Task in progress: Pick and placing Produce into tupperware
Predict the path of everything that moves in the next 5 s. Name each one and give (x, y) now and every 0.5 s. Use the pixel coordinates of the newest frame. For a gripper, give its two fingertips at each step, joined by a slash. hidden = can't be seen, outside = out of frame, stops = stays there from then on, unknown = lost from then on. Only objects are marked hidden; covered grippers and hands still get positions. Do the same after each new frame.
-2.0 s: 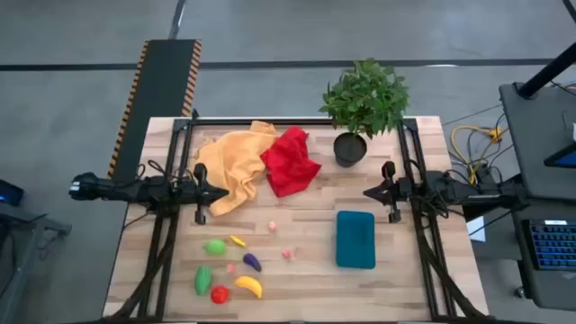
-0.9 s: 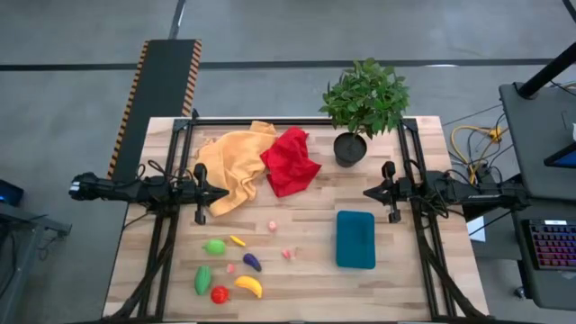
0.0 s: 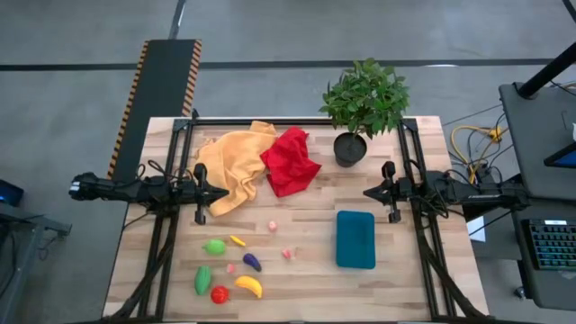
robot's left gripper: (230, 194)/(230, 194) (230, 194)/(230, 194) (230, 194)/(230, 194) (230, 194)/(230, 194) (230, 194)/(230, 194) (230, 194)/(230, 194) (227, 189)/(227, 189) (216, 173)/(216, 173) (235, 164)/(238, 177) (248, 168)/(251, 181) (249, 172)/(251, 185)
robot's right gripper: (363, 193)/(363, 193) (363, 193)/(363, 193) (363, 193)/(363, 193) (363, 193)/(363, 193) (363, 193)/(363, 193) (363, 193)/(363, 193) (366, 190)/(366, 190) (380, 181)/(379, 178) (356, 182)/(354, 167) (318, 192)/(318, 178) (304, 200)/(304, 187)

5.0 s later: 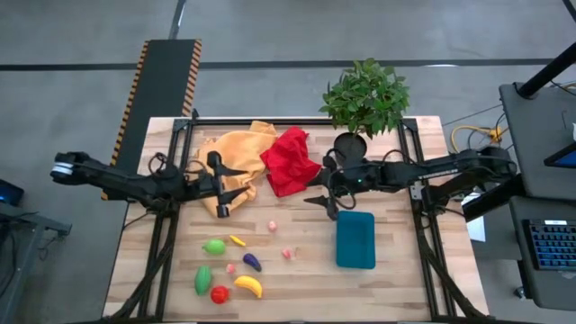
small pink toy peach: (272, 226) (272, 226) (272, 226) (272, 226) (272, 226) (272, 226) (273, 227) (294, 225) (315, 223) (337, 221) (345, 223)
robot's left gripper: (249, 172)/(251, 185) (268, 192)/(269, 204) (275, 216)/(274, 227) (273, 221)/(272, 231) (272, 221)/(272, 231) (276, 222)/(276, 232) (276, 227)/(275, 230) (294, 222)/(293, 225) (317, 218)/(316, 221) (341, 219)/(341, 222) (350, 221)/(349, 224)
robot's right gripper: (304, 200)/(304, 187) (307, 196)/(306, 182) (308, 194)/(307, 180) (308, 195)/(308, 181) (308, 195)/(308, 181) (309, 195)/(308, 181) (309, 194)/(308, 180) (311, 193)/(310, 178) (318, 178)/(319, 162) (358, 175)/(357, 159) (361, 176)/(361, 161)

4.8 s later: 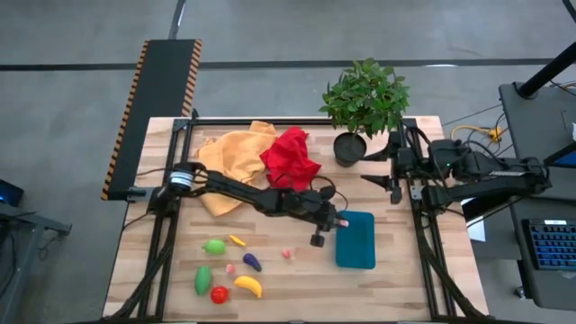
robot's left gripper: (347, 221)/(346, 224) (349, 220)/(349, 223) (350, 216)/(349, 222) (347, 216)/(346, 223) (311, 221)/(309, 228) (295, 239)/(291, 245) (290, 251)/(286, 256) (290, 253)/(286, 258) (289, 253)/(285, 258) (289, 253)/(286, 257) (298, 251)/(298, 253)
robot's right gripper: (361, 176)/(361, 160) (361, 176)/(361, 161) (361, 176)/(361, 161) (361, 176)/(361, 161) (361, 176)/(361, 161) (361, 176)/(361, 161) (354, 179)/(354, 164) (347, 183)/(347, 168) stops

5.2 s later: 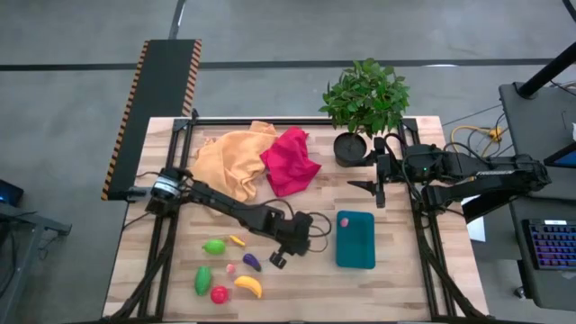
small pink toy peach: hidden hidden hidden (358, 234) (358, 226) (358, 223) (358, 225) hidden (350, 221) stops
robot's left gripper: (306, 246)/(305, 248) (327, 241)/(326, 242) (348, 231)/(347, 233) (361, 232)/(361, 233) (361, 220)/(360, 223) (361, 220)/(359, 223) (361, 223)/(360, 227) (364, 213)/(360, 224) (334, 208)/(331, 219) (296, 186)/(294, 200) (267, 174)/(268, 188)
robot's right gripper: (348, 181)/(348, 167) (349, 175)/(350, 160) (353, 167)/(355, 152) (355, 165)/(357, 150) (355, 165)/(358, 150) (355, 165)/(358, 150) (355, 165)/(358, 150) (355, 165)/(358, 150) (354, 167)/(356, 152) (379, 200)/(373, 183) (369, 165)/(371, 149)

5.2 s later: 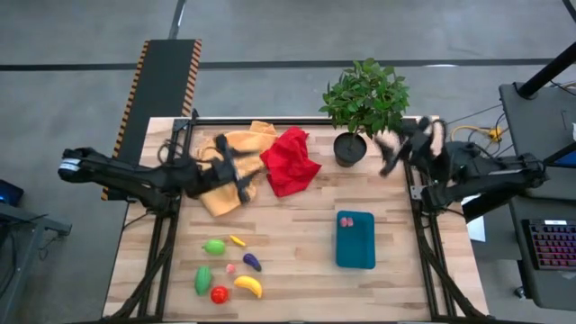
robot's left gripper: (260, 147)/(265, 159) (257, 138)/(265, 149) (272, 183)/(271, 197) (264, 177)/(263, 191) (227, 162)/(227, 176) (221, 162)/(223, 175) (222, 163)/(224, 176) (235, 168)/(236, 188) (244, 190)/(242, 208) (240, 200)/(238, 217) (235, 209)/(235, 226)
robot's right gripper: (372, 133)/(382, 122) (373, 133)/(382, 121) (385, 201)/(376, 184) (379, 199)/(371, 182) (398, 185)/(395, 168) (390, 195)/(386, 179) stops

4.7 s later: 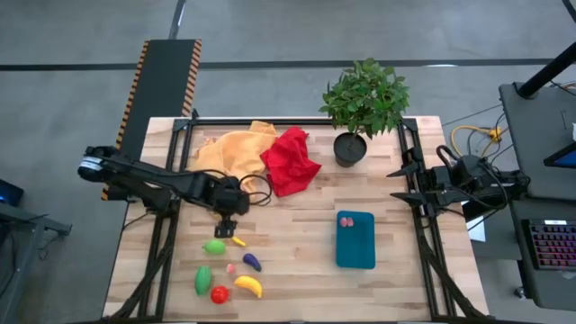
small yellow toy banana: (238, 240) (238, 240) (238, 240) hidden hidden hidden hidden hidden hidden (318, 210) (343, 223)
robot's left gripper: (239, 205)/(238, 222) (234, 209)/(234, 226) (236, 218)/(234, 235) (240, 226)/(237, 243) (238, 230)/(235, 247) (238, 238)/(236, 246) (239, 241)/(238, 242) (245, 229)/(245, 229) (287, 209)/(287, 209) (318, 208)/(318, 208) (349, 225)/(349, 225)

